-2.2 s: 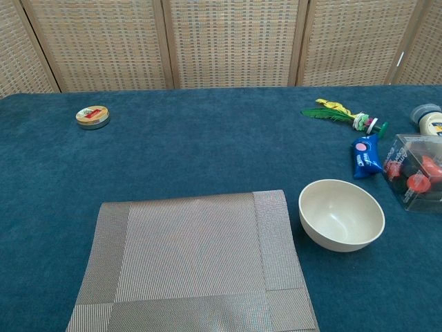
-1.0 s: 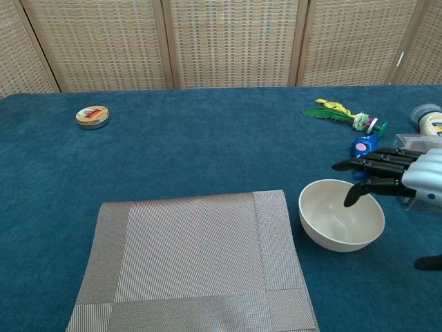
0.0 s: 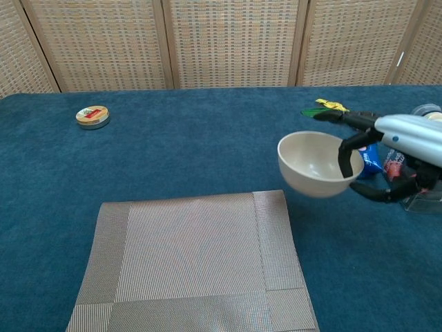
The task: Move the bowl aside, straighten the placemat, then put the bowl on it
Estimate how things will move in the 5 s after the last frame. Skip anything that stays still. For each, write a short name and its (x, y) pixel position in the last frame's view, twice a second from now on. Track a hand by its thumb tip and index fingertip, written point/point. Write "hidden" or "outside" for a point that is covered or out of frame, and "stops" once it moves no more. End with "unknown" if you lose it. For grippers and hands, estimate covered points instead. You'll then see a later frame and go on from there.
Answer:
cream bowl: (320, 163) (321, 108) (312, 111) (311, 118) (312, 124) stops
left robot hand: outside outside outside outside outside (6, 313)/(60, 260) (23, 325)/(74, 287) (50, 331)/(98, 310) (61, 331)/(107, 311) (69, 331)/(113, 310) (64, 331)/(108, 314)
right robot hand: (352, 185)/(348, 175) (343, 119)/(340, 108) (326, 119)/(323, 109) (367, 113)/(351, 69) (423, 102)/(390, 17) outside outside outside outside outside outside

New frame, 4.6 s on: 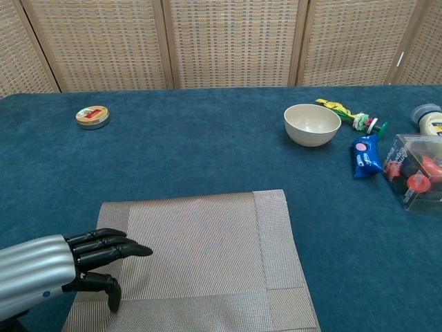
grey woven placemat: (195, 268) (195, 268) (195, 268) (196, 267) (198, 266) (198, 265) (195, 264) (192, 243) (166, 171) (156, 178) (150, 183)
left robot hand: (70, 331)/(114, 310) (62, 331)/(107, 315) (66, 331)/(110, 314) (72, 331)/(114, 312) (82, 331)/(118, 309) (94, 315)/(117, 304) (106, 284)/(113, 281) (124, 160)/(127, 153) (95, 77)/(93, 64) (71, 88)/(61, 50) (57, 95)/(43, 41)

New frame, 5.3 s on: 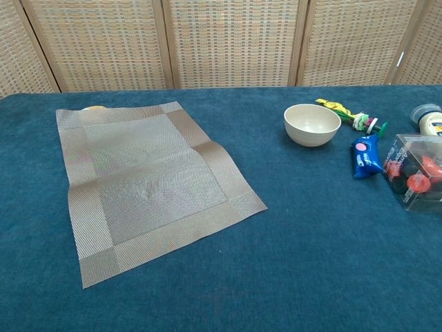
grey woven placemat: (150, 183) (150, 183) (150, 183) (150, 183) (150, 183) (146, 181) (141, 180) (144, 184) (156, 199) (215, 234) (266, 228)
right robot hand: outside (424, 166)/(359, 81) (293, 191)/(229, 126) (278, 212)/(215, 158) (261, 218)/(201, 167) (245, 207)/(195, 164) (232, 192)/(203, 172) (234, 196)/(219, 189) (253, 208)/(247, 208) (340, 223)/(332, 225) (376, 168)/(360, 163)

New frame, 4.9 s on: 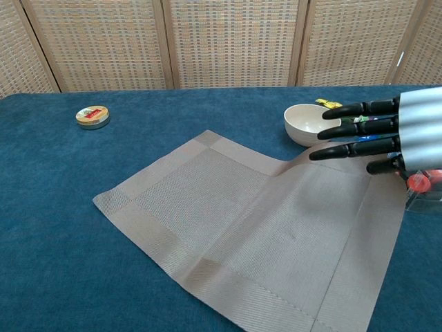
grey woven placemat: (269, 232) (255, 217) (251, 221) (251, 221) (251, 221) (252, 221) (256, 222) (258, 223) (258, 223) (256, 226) (244, 242)
left robot hand: outside outside outside (14, 195)/(52, 125) (62, 221)/(104, 178) (78, 222)/(114, 188) (88, 224)/(121, 192) (98, 223)/(129, 198) (108, 215)/(123, 208) (110, 214)/(119, 215) (91, 240)/(99, 243)
right robot hand: (387, 174)/(369, 169) (358, 142)/(331, 129) (408, 118)/(327, 71) outside outside outside outside outside outside outside outside

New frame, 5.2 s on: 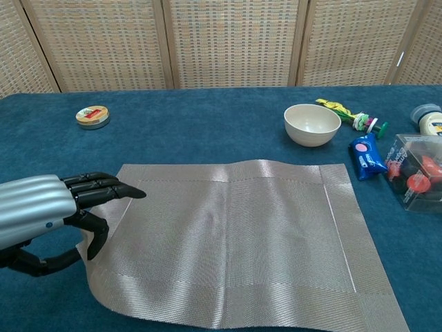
cream bowl: (312, 124) (312, 124) (312, 124) (312, 124) (312, 124) (312, 124) (312, 124) (312, 124) (306, 122) (292, 118) (263, 146)
grey woven placemat: (238, 249) (236, 256) (233, 257) stops
left robot hand: (81, 252)/(90, 257) (74, 277)/(83, 283) (51, 273)/(89, 234) (18, 261)/(99, 157) outside outside outside outside outside outside outside
right robot hand: outside outside outside outside outside outside (362, 139)/(330, 90) (340, 156)/(320, 125) (322, 137)/(318, 126) (315, 133)/(313, 125) (295, 164)/(292, 156)

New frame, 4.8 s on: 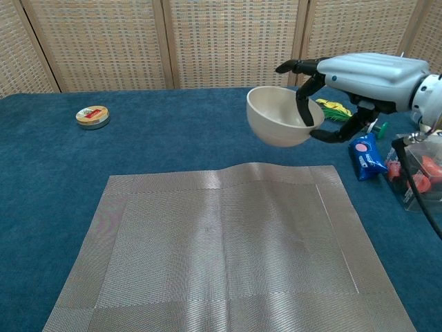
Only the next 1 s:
cream bowl: (284, 116) (231, 190) (228, 210)
right robot hand: (312, 133)/(310, 124) (270, 210)/(266, 203) (282, 242)/(219, 190)

